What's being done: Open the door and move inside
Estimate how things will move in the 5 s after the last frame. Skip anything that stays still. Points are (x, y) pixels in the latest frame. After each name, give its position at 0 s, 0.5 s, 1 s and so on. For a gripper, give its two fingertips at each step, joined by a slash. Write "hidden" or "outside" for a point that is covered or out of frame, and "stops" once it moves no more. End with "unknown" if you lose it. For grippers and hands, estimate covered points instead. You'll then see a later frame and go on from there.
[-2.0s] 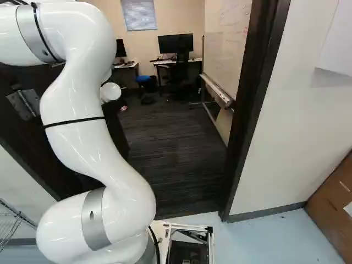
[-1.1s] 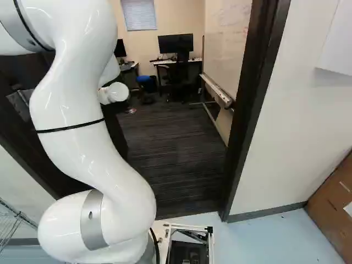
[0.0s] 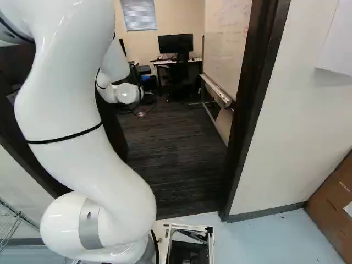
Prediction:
dark brown door: (75, 107) (75, 107) (75, 107) (75, 107) (75, 107) (75, 107) (75, 107) (75, 107) (72, 109) (64, 116) (57, 124)
black robot gripper: (156, 86)/(159, 90) (159, 89)/(162, 93) (163, 94)/(167, 98) (167, 102)/(170, 106) (171, 111)/(174, 115) (174, 118)/(177, 123) (175, 123)/(178, 128) stops

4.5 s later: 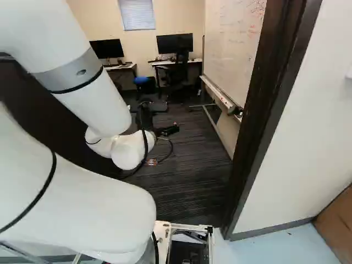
dark brown door: (64, 116) (57, 124) (54, 130) (51, 136) (47, 143) (44, 151) (39, 160) (35, 171) (32, 184) (31, 195) (29, 208)

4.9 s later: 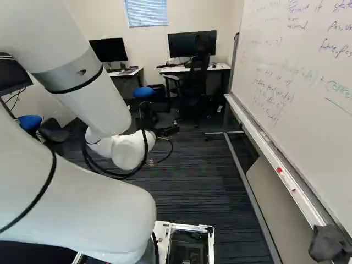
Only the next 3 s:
dark brown door: (30, 206) (28, 214) (27, 222) (20, 234) (10, 248) hidden hidden

